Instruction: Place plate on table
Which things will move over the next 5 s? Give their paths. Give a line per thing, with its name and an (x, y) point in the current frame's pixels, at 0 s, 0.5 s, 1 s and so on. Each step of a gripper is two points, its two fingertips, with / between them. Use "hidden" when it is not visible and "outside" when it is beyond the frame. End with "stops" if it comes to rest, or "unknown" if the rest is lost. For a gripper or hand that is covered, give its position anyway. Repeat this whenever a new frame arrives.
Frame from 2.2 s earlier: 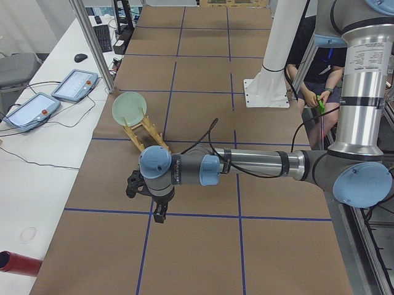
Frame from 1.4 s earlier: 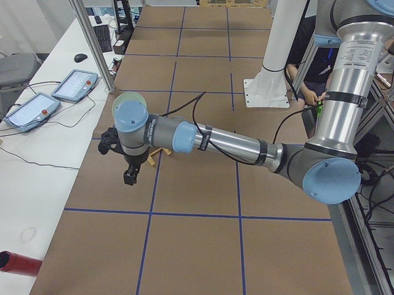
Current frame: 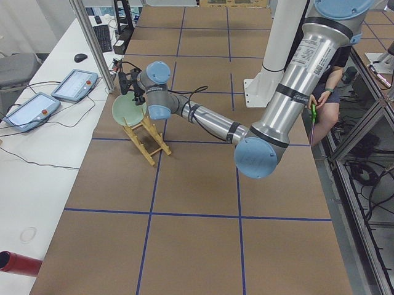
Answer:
pale green plate: (129, 109) (129, 109) (129, 109) (129, 109) (128, 108) (125, 107) (130, 98) (136, 88) (143, 78) (168, 91) (190, 104)
black robot gripper: (139, 105)/(140, 102) (133, 104)/(135, 101) (130, 103)/(132, 100) (131, 102)/(132, 101) (131, 100)/(132, 99) (131, 98)/(131, 97) (135, 88)/(136, 87) (141, 76)/(141, 75) (147, 64)/(148, 63) (170, 79)/(171, 78) (191, 92)/(192, 91)

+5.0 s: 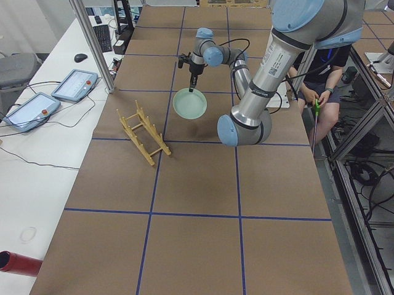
pale green plate: (190, 103) (196, 111) (202, 119) stops
black robot gripper: (191, 92)/(191, 91) (195, 95)/(196, 94) (199, 97)/(201, 97) (180, 111)/(182, 110) (155, 127)/(156, 125) (132, 144)/(133, 142) (154, 190)/(155, 187) (174, 229)/(175, 227) stops

